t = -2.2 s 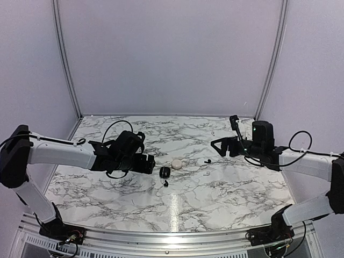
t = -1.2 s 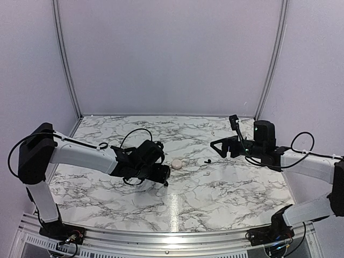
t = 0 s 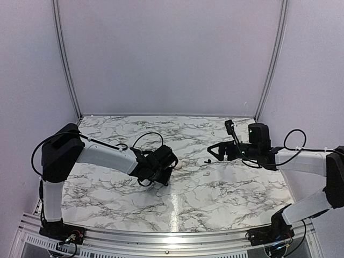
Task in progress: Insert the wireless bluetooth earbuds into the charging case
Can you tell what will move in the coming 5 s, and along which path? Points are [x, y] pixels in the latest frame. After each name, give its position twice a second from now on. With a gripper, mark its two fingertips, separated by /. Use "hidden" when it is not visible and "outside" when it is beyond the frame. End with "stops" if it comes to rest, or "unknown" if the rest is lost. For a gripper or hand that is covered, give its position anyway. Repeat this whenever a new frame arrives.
black charging case: hidden hidden hidden [156, 163] [170, 168] [175, 173] [178, 176] [181, 178] [180, 161] [174, 140] [163, 135]
robot's left gripper: [156, 171]/[167, 175] [154, 169]/[165, 172] [146, 170]/[156, 174] [148, 165]/[158, 170] [160, 166]/[169, 176] [166, 172]/[173, 184] [168, 175]/[174, 188] [168, 176]/[174, 189] [157, 164]/[171, 189] [140, 142]/[158, 160] [153, 142]/[163, 160]
robot's right gripper: [208, 149]/[220, 147] [207, 151]/[219, 148] [204, 155]/[214, 153] [188, 157]/[196, 156] [177, 160]/[181, 160] [174, 171]/[176, 170] [173, 174]/[174, 174] [173, 177]/[173, 177] [174, 173]/[175, 172] [181, 125]/[180, 123] [166, 131]/[165, 128]

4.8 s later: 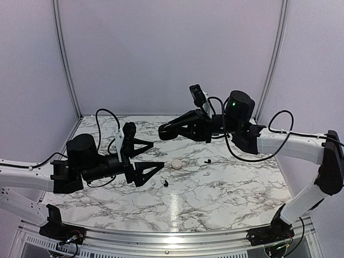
black charging case: [168, 132] [160, 136] [157, 136] [154, 137] [154, 137] [154, 137] [153, 138] [152, 141] [153, 148] [155, 157] [155, 156]
robot's left gripper: [152, 145]/[163, 165] [154, 139]/[162, 151] [153, 136]/[161, 146] [155, 138]/[160, 145] [155, 137]/[160, 145] [154, 137]/[161, 145] [155, 137]/[160, 144] [155, 139]/[159, 144] [155, 157]/[158, 163] [156, 157]/[159, 164] [156, 160]/[159, 167]
robot's right gripper: [171, 128]/[169, 125] [161, 132]/[160, 128] [160, 132]/[158, 128] [158, 135]/[156, 131] [158, 134]/[156, 131] [158, 136]/[156, 132] [157, 137]/[155, 133] [157, 142]/[154, 134] [156, 149]/[154, 137] [155, 159]/[152, 146] [156, 148]/[156, 137]

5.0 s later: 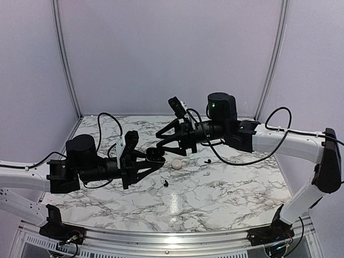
black charging case: [155, 156] [155, 159] [144, 162] [134, 165] [132, 162] [131, 160] stops
robot's left gripper: [157, 160]/[159, 167] [155, 163]/[157, 170] [143, 167]/[145, 175] [134, 167]/[137, 173] [132, 164]/[135, 171] stops
robot's right gripper: [158, 145]/[157, 135] [161, 142]/[161, 132] [176, 156]/[177, 146] [169, 183]/[174, 175] [169, 184]/[176, 177] [203, 159]/[210, 157] [208, 163]/[214, 162] [209, 160]/[213, 159] [207, 159]/[211, 158] [208, 161]/[212, 160] [207, 163]/[211, 162]

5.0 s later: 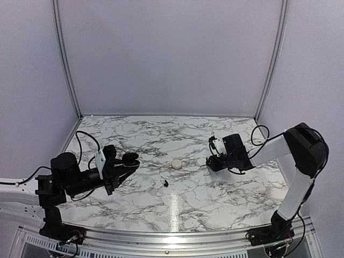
black charging case: [130, 160] [131, 160] [131, 160] [131, 160] [131, 159] [131, 160] [135, 166] [139, 175] [140, 176] [140, 175] [132, 165]
black earbud: [207, 160] [207, 160] [206, 160] [205, 160] [205, 160] [206, 162] [194, 160] [178, 156] [164, 175] [152, 185] [154, 179]
robot's left gripper: [131, 162]/[135, 169] [131, 162]/[135, 169] [131, 162]/[135, 169] [131, 162]/[135, 169] [131, 162]/[135, 168] [131, 162]/[135, 169] [136, 169]/[139, 176] [140, 176]/[142, 184] [141, 177]/[143, 185] [140, 175]/[142, 183] [137, 172]/[140, 180]
robot's right gripper: [207, 163]/[211, 162] [208, 163]/[213, 162] [205, 162]/[209, 161] [204, 161]/[208, 159] [205, 161]/[208, 160] [206, 163]/[208, 162] [196, 157]/[198, 156] [180, 156]/[181, 152] [166, 178]/[166, 173] [155, 187]/[155, 183] [158, 169]/[159, 167]

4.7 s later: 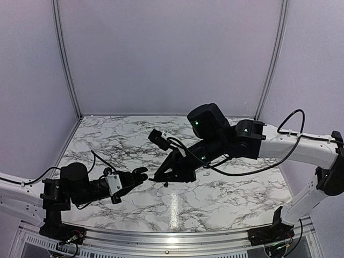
black charging case: [140, 175] [126, 159] [115, 148] stops
black earbud: [152, 180] [155, 179] [149, 187] [148, 187] [146, 186] [146, 188] [146, 189] hidden hidden hidden hidden
robot's left gripper: [139, 175]/[142, 183] [132, 165]/[136, 172] [115, 151]/[121, 156] stops
robot's right gripper: [155, 179]/[156, 176] [167, 171]/[168, 169] [151, 188]/[152, 187] [148, 186]/[150, 185] [146, 190]/[151, 185] [146, 194]/[149, 189] stops

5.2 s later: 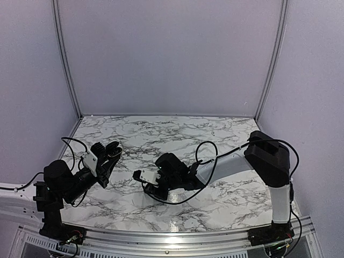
black charging case: [114, 149] [116, 151] [116, 151] [123, 162] [136, 176] [137, 174] [137, 173] stops
black earbud: hidden [147, 190] [157, 185] [153, 177] [152, 182] [143, 184] [138, 181] [135, 180] [134, 179] [133, 177] [132, 176]
robot's left gripper: [113, 151]/[119, 156] [115, 153]/[121, 158] [116, 153]/[121, 159] [122, 163]/[127, 169] [135, 175]/[138, 183] [136, 172]/[140, 180] stops
robot's right gripper: [146, 192]/[147, 189] [149, 193]/[150, 190] [157, 187]/[158, 185] [157, 180]/[157, 177] [157, 183]/[156, 182] [148, 188]/[147, 187] [142, 181]/[142, 181] [138, 181]/[139, 182] [138, 179]/[138, 179] [137, 177]/[137, 177] [136, 176]/[136, 176]

